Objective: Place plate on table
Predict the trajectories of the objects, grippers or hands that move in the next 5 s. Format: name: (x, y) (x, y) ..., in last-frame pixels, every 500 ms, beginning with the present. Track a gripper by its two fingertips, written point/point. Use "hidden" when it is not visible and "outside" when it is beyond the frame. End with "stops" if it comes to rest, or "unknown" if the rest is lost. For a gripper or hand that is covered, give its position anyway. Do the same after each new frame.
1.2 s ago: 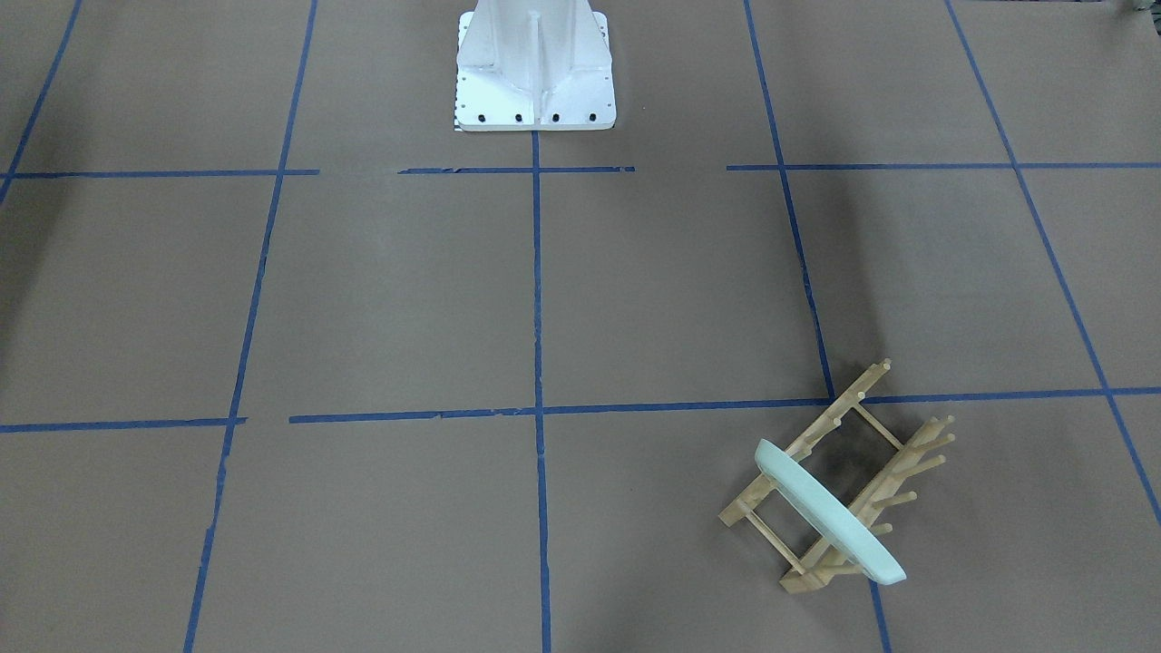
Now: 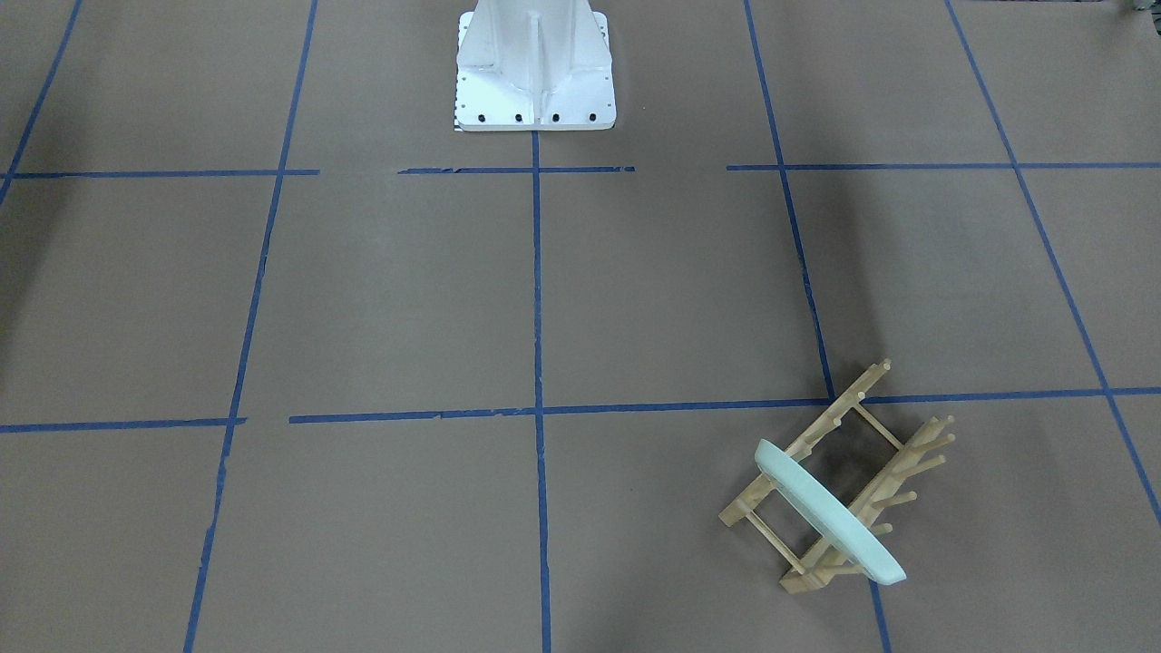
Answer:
light green plate: (829, 511) (829, 511) (829, 511) (829, 511) (829, 511) (827, 475) (815, 429) (762, 368) (708, 306) (687, 272) (680, 264)
robot's left gripper: outside (1061, 349)/(1025, 363) (937, 446)/(923, 476) (872, 500)/(859, 532) (846, 507)/(831, 535) (827, 520)/(826, 521) (827, 422)/(826, 423) (788, 341)/(787, 342) (666, 318)/(665, 319) (639, 299)/(638, 300) (628, 289)/(621, 294)

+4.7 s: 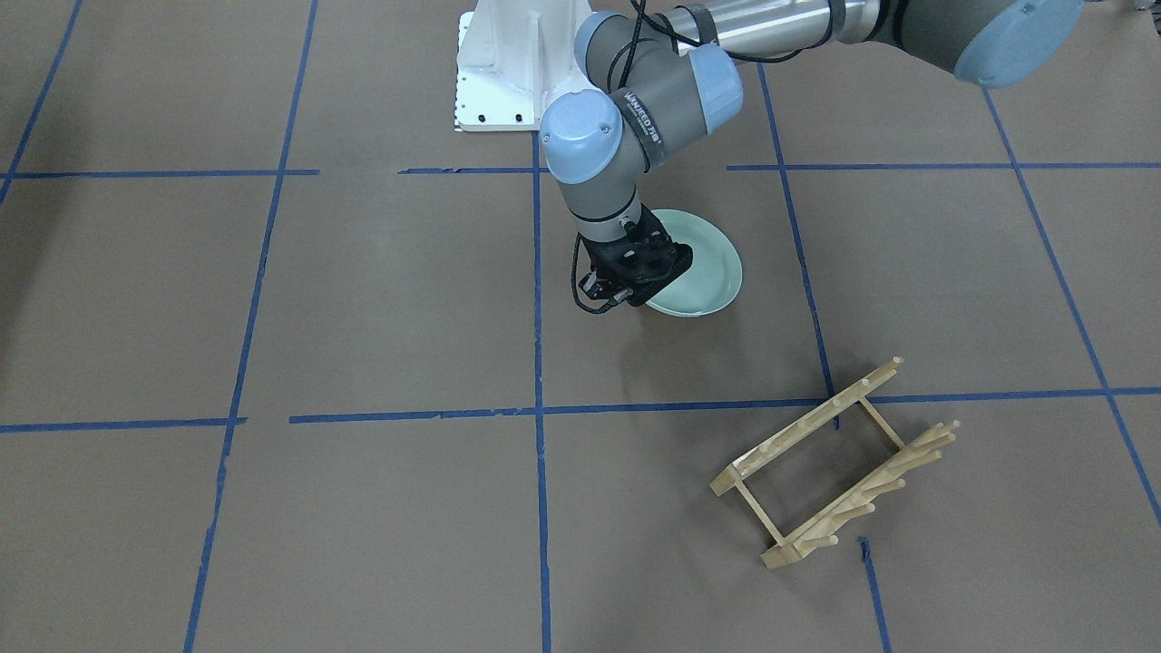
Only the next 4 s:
robot's left gripper: (632, 294)/(631, 295) (636, 281)/(606, 298) (742, 289)/(672, 310) (1034, 317)/(952, 317) outside outside outside outside outside

